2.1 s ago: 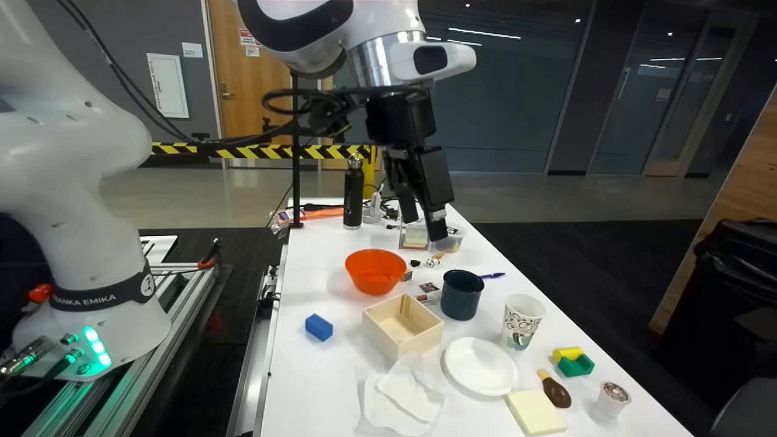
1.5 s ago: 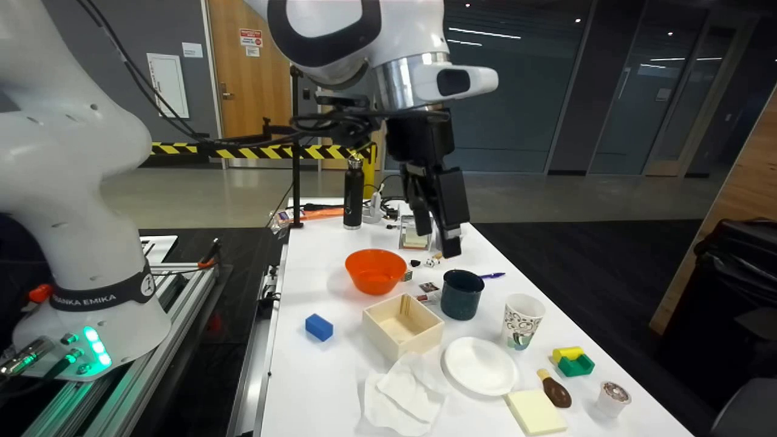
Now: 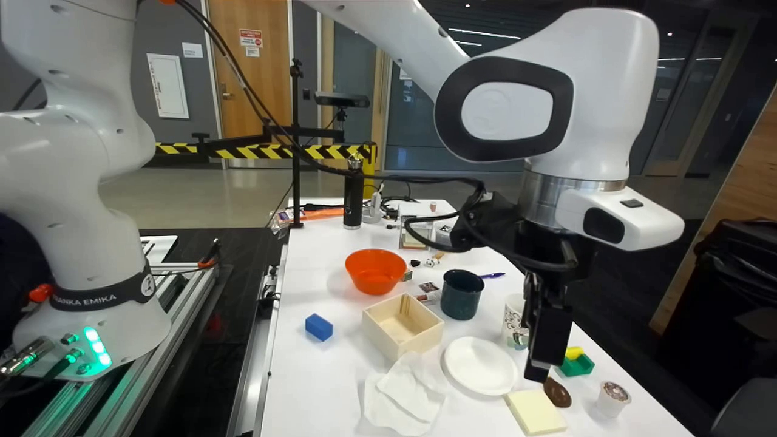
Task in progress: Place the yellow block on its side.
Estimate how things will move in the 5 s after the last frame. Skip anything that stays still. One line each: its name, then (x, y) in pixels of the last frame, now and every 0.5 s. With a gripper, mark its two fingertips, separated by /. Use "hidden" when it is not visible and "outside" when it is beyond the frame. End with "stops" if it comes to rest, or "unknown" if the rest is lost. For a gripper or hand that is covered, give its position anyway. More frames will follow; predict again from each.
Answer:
gripper: (535, 380)/(530, 332) (570, 421)/(566, 367) outside/(604, 421) outside outside outside outside outside outside outside outside

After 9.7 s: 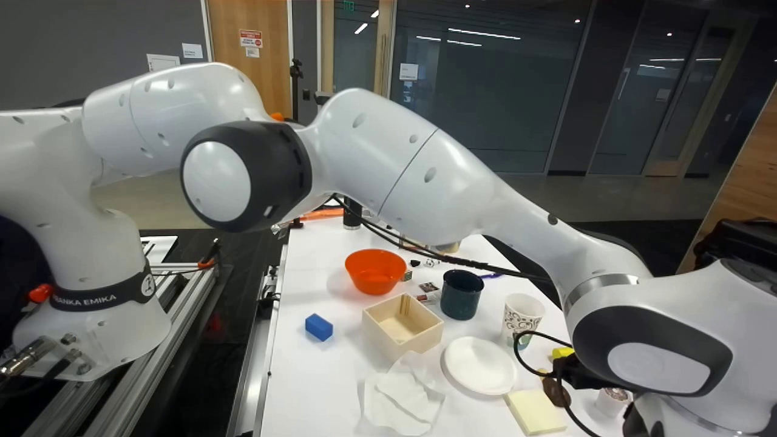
gripper: outside outside outside outside outside outside outside outside outside/(662, 423) (634, 410)/(630, 365) (632, 380)/(617, 336)

